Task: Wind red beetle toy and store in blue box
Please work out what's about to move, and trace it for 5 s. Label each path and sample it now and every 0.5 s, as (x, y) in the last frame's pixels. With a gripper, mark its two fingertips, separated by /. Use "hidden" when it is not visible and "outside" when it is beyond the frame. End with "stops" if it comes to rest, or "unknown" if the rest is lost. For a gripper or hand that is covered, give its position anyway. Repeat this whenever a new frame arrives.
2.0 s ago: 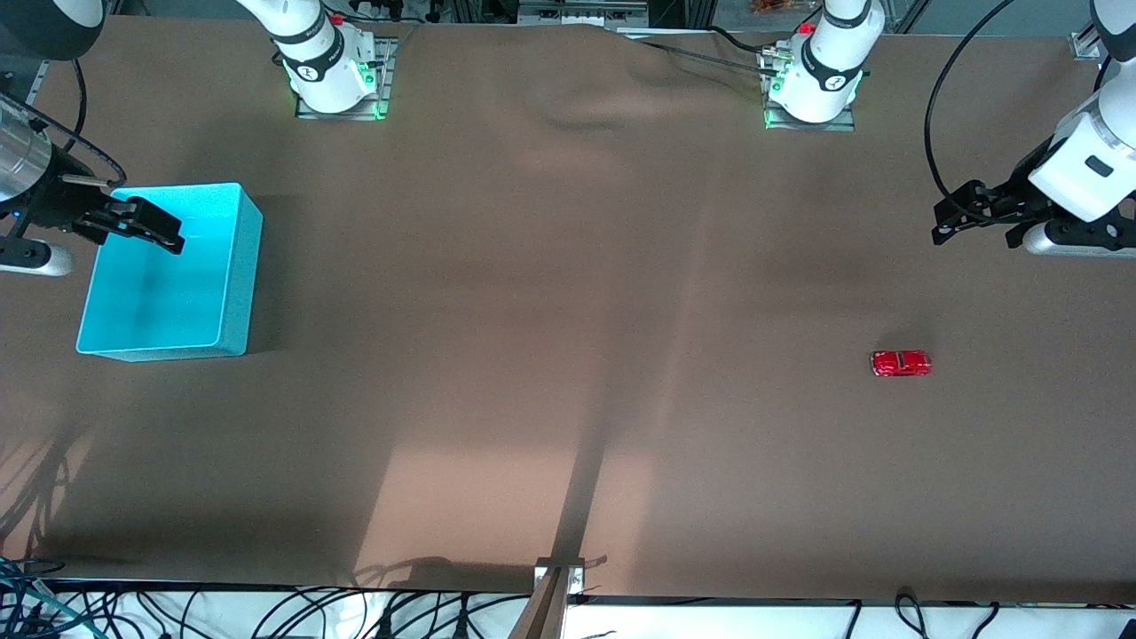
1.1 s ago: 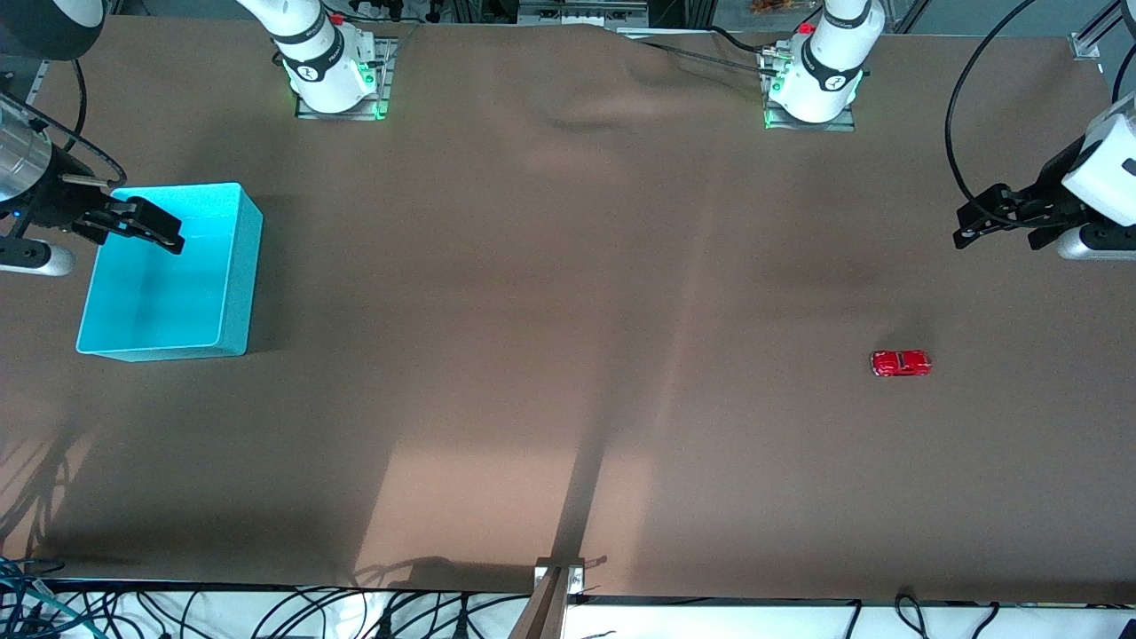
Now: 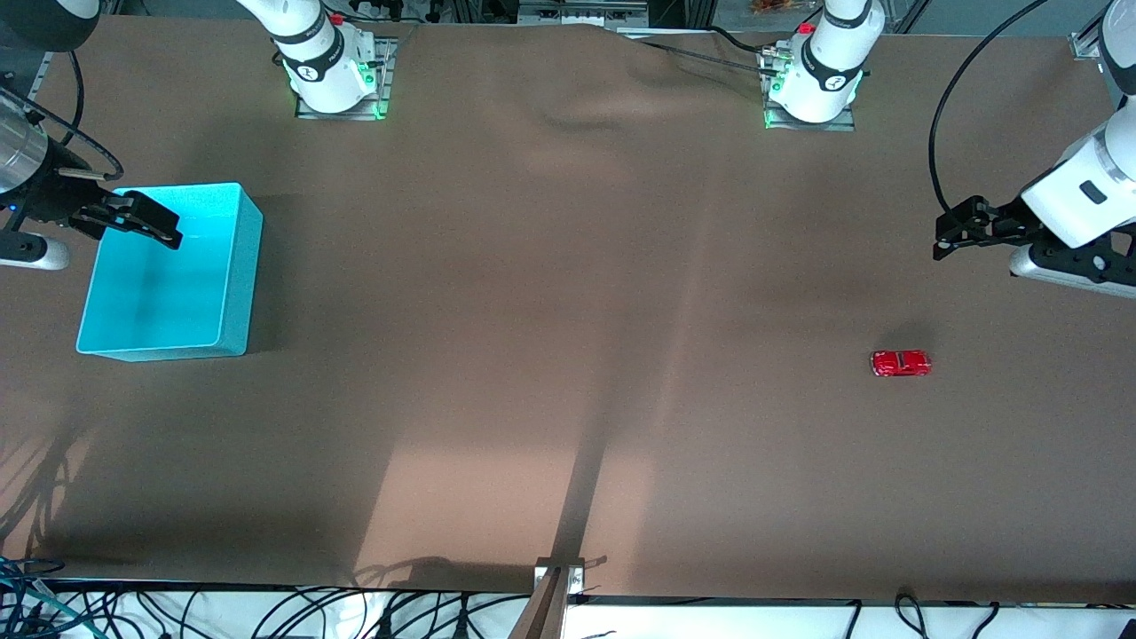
red beetle toy car: (900, 364) (900, 364) (900, 364) (900, 364) (900, 364) (900, 364) (900, 364) (901, 364) (913, 364) (946, 364) (972, 363)
robot's left gripper: (937, 254)/(1006, 274) (936, 267)/(983, 314) (937, 298)/(960, 351) (918, 312)/(934, 362) (915, 331)/(920, 379) (915, 337)/(916, 383) (906, 352)/(906, 373) (906, 352)/(906, 374) (922, 352)/(922, 374) (958, 352)/(959, 373) (986, 351)/(988, 372)

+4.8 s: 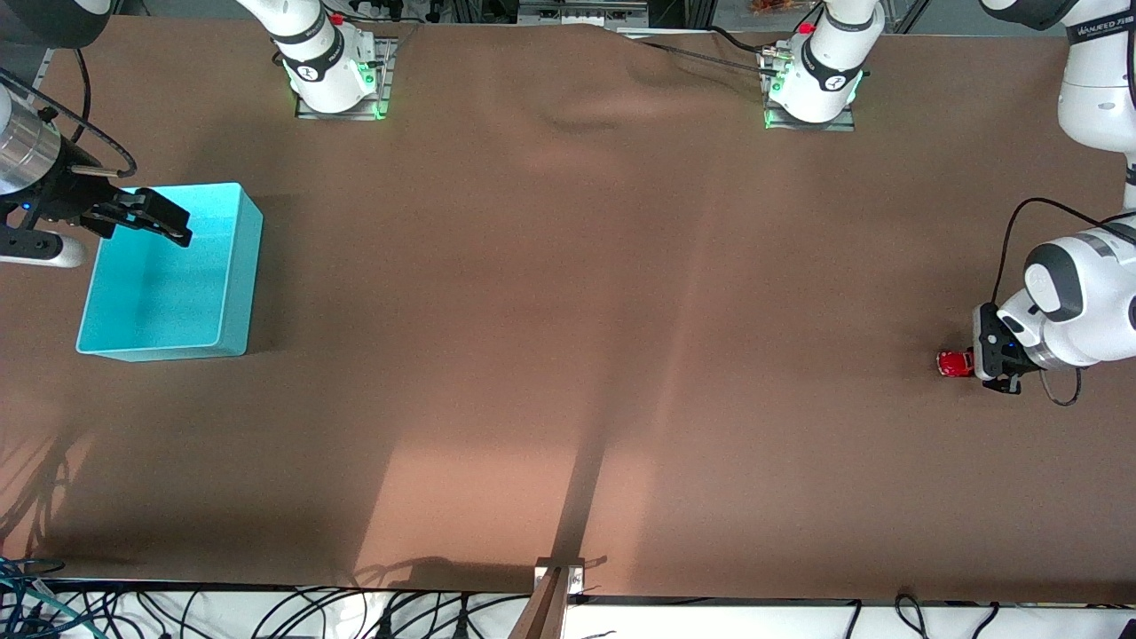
red beetle toy car: (966, 364) (983, 361) (983, 360) (881, 356) (653, 343) (386, 332) (303, 329) (286, 328) stops
robot's left gripper: (976, 352)/(977, 373) (998, 349)/(1001, 370) (999, 348)/(1001, 372) (1008, 342)/(1012, 386) (1020, 349)/(1030, 396) (1032, 347)/(1050, 397) (999, 353)/(1030, 400) (956, 347)/(1001, 388) (921, 327)/(972, 360) (896, 293)/(955, 320) (897, 285)/(961, 312)
robot's right gripper: (114, 232)/(183, 240) (114, 232)/(184, 240) (114, 232)/(184, 240) (114, 232)/(184, 240) (114, 232)/(184, 240) (114, 232)/(184, 240) (115, 231)/(184, 238) (128, 235)/(197, 236) (151, 282)/(206, 251) (198, 330)/(223, 280) (245, 346)/(253, 297)

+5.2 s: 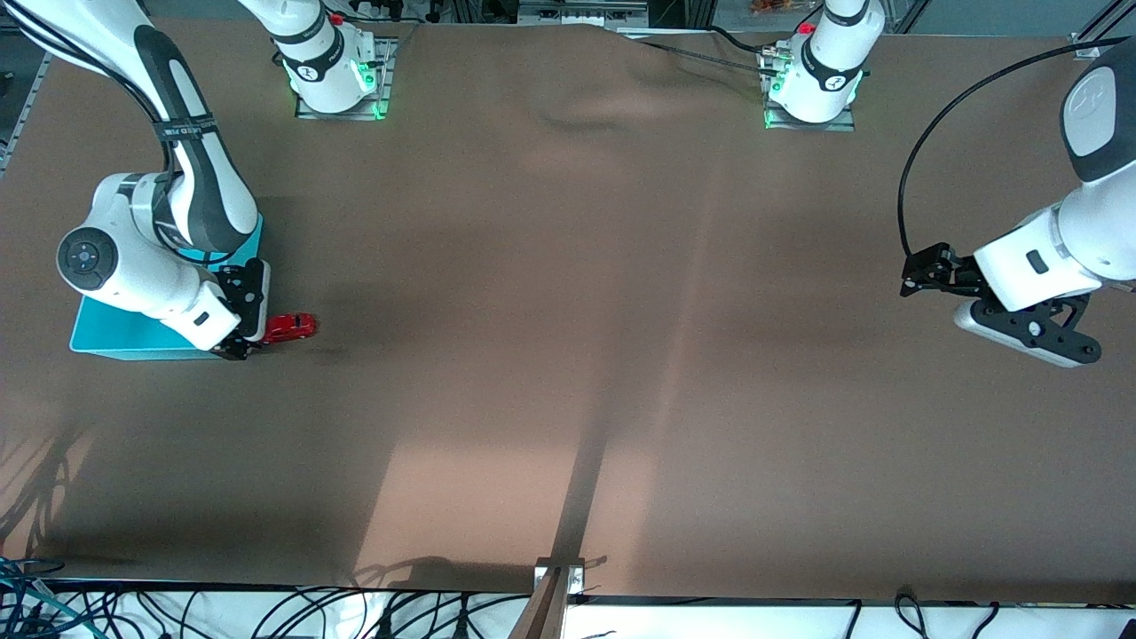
red beetle toy car: (286, 328) (286, 328) (286, 328) (278, 331) (227, 318) (164, 274) (170, 251) (183, 238) (190, 238) stops
robot's left gripper: (914, 286)/(979, 310) (945, 271)/(1017, 286) (941, 257)/(1012, 272) (936, 236)/(1006, 251) (944, 227)/(1010, 240) (942, 229)/(1008, 240) (954, 230)/(1023, 240) (965, 237)/(1036, 244) (983, 238)/(1056, 244) (994, 237)/(1068, 242) (994, 237)/(1069, 242)
robot's right gripper: (260, 345)/(264, 298) (282, 348)/(282, 305) (293, 340)/(291, 318) (283, 347)/(281, 322) (207, 322)/(208, 294) (167, 280)/(170, 253) (177, 259)/(180, 235) (188, 250)/(191, 227) (197, 252)/(201, 226) (191, 276)/(195, 231) (143, 289)/(157, 236)

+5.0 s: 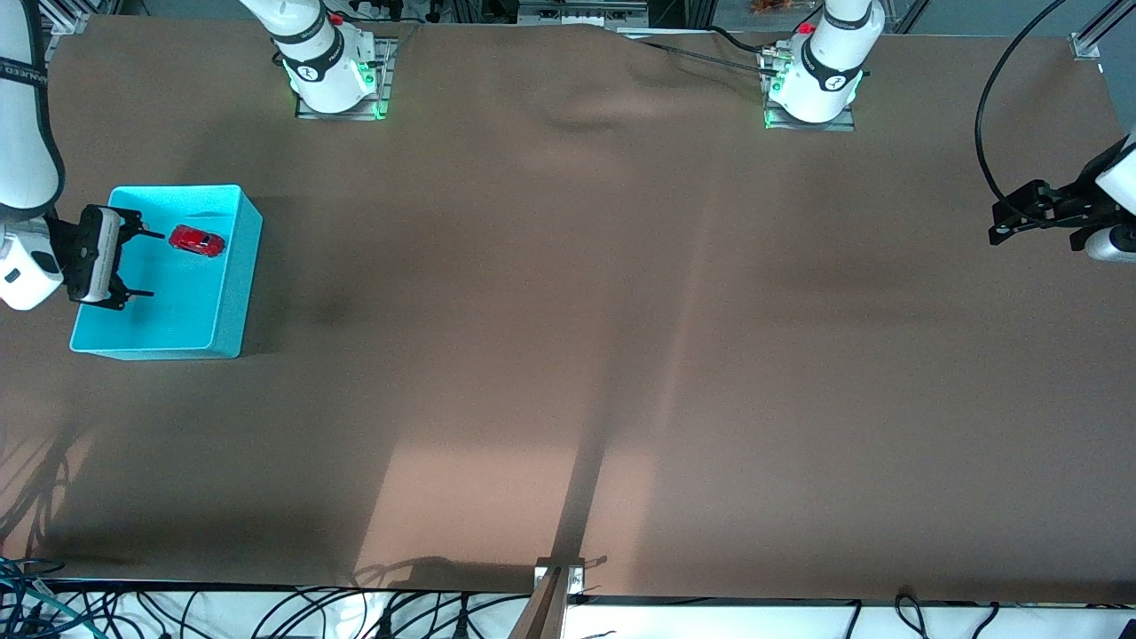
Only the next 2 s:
robot's right gripper: (142, 289)/(157, 236) (121, 255)/(171, 222) (87, 232)/(157, 227) (62, 236)/(139, 236) (80, 189)/(156, 190)

